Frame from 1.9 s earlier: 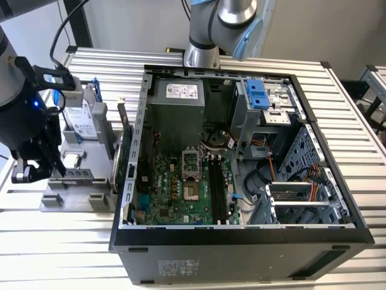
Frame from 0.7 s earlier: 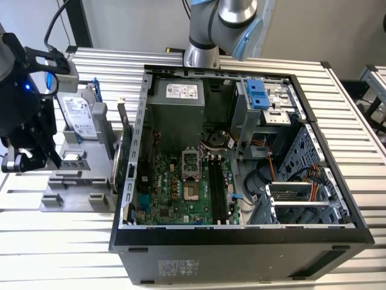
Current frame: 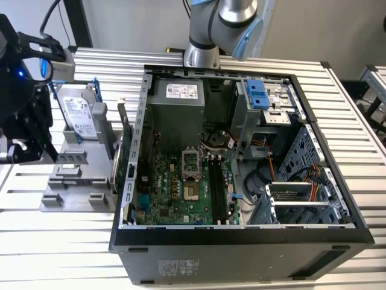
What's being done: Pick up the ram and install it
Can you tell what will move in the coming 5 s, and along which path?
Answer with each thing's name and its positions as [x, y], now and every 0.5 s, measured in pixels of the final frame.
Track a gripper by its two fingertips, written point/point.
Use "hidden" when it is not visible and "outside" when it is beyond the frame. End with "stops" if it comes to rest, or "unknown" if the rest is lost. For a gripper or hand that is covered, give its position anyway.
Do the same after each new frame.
RAM stick: [54, 159] [50, 155] [46, 150] [43, 146] [42, 143] [41, 140] [39, 138] [38, 135] [35, 131] [32, 127] [30, 123]
black robot gripper: [54, 161]/[55, 158] [50, 156]/[51, 154] [47, 151]/[48, 149] [45, 147]/[46, 144] [43, 144]/[44, 142] [42, 142]/[43, 139] [41, 139]/[42, 137] [39, 136]/[40, 134] [37, 132]/[38, 130] [34, 128]/[35, 126] [32, 124]/[33, 121]

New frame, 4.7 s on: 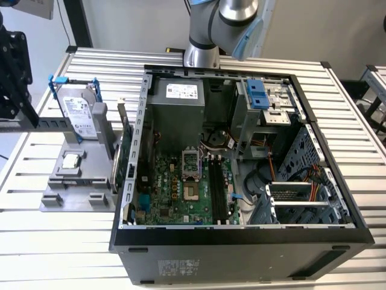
RAM stick: [31, 125] [29, 121] [26, 117] [24, 112] [24, 111] [31, 111] [42, 111] [51, 111] [56, 111] [62, 111] [68, 111]
black robot gripper: [33, 126]/[34, 124] [31, 122]/[32, 120] [28, 118]/[29, 116] [26, 114]/[27, 112] [25, 112]/[27, 110] [32, 112]/[34, 110] [43, 112]/[44, 110] [52, 112]/[53, 110] [57, 112]/[59, 110] [63, 113]/[64, 110] [69, 113]/[70, 111]

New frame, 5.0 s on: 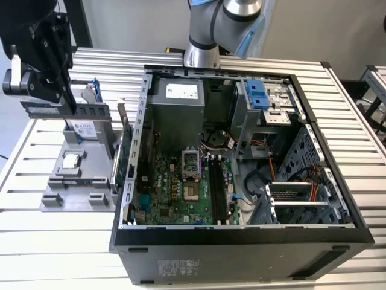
RAM stick: [68, 111] [75, 112] [83, 112] [92, 113] [101, 113] [109, 113] [117, 113] [126, 113] [135, 114] [143, 114] [152, 114]
black robot gripper: [69, 113]/[70, 111] [76, 113]/[77, 111] [84, 113]/[85, 111] [92, 114]/[93, 111] [101, 114]/[103, 112] [110, 114]/[111, 112] [118, 114]/[118, 112] [127, 115]/[128, 112] [136, 115]/[136, 113] [144, 115]/[145, 113] [153, 115]/[153, 113]

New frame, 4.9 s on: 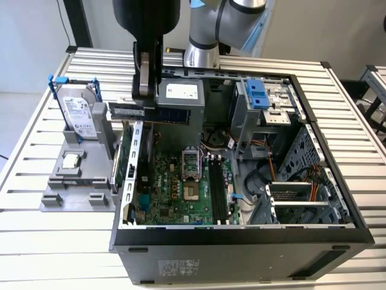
RAM stick: [150, 114] [159, 114] [169, 115] [179, 115] [189, 115] [198, 115] [207, 115] [216, 115] [224, 115] [227, 116] [229, 116]
black robot gripper: [151, 115]/[151, 113] [161, 116]/[162, 113] [172, 116]/[172, 113] [182, 116]/[183, 113] [192, 116]/[192, 114] [201, 116]/[201, 114] [210, 116]/[210, 114] [220, 116]/[220, 114] [227, 117]/[227, 114] [229, 117]/[229, 114] [231, 117]/[231, 115]

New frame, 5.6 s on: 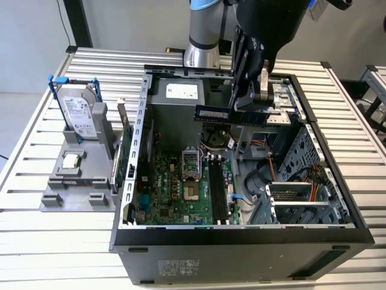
RAM stick: [232, 116] [236, 118] [241, 119] [245, 119] [249, 117] [250, 116] stops
black robot gripper: [234, 117]/[234, 115] [239, 119]/[239, 117] [243, 120]/[243, 118] [247, 120]/[247, 117] [252, 118]/[252, 116] [253, 117]/[253, 115] stops

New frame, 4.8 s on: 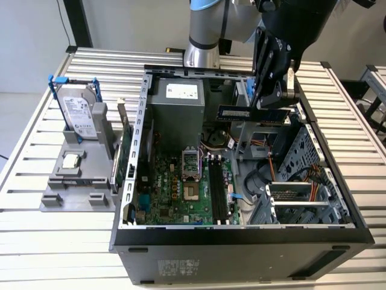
RAM stick: [253, 115] [253, 115] [254, 114] [255, 114] [255, 113] [256, 113] [257, 114] [258, 114] stops

